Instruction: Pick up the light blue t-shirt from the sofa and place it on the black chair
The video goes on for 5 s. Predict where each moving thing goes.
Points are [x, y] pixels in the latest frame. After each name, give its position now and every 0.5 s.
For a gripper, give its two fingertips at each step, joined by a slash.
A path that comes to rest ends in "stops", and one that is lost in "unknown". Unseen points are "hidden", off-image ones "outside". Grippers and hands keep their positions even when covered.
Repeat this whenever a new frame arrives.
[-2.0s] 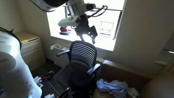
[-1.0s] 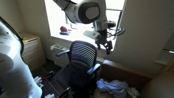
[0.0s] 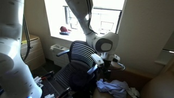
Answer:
black robot gripper: [99, 76]/[104, 81] [102, 80]/[106, 86] [105, 84]/[107, 89] [108, 85]/[110, 90] [111, 86]/[112, 91] [113, 87]/[114, 92] [110, 88]/[111, 92] [107, 88]/[108, 92] [105, 89]/[106, 93] [106, 91]/[106, 93] [105, 84]/[106, 84]

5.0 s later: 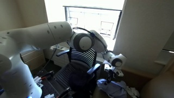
light blue t-shirt: [113, 88] [110, 79] [112, 64] [109, 54] [103, 65] [93, 58] [89, 44] [83, 40] [82, 53] [82, 66] [81, 65]
black robot gripper: [105, 84]/[106, 84] [108, 65]/[110, 66] [115, 45]/[116, 46] [111, 33]/[113, 34] [104, 38]/[105, 39] [87, 39]/[88, 39] [85, 21]/[86, 21] [84, 17]/[86, 18] [82, 32]/[84, 32] [80, 48]/[81, 48] [77, 47]/[79, 47]

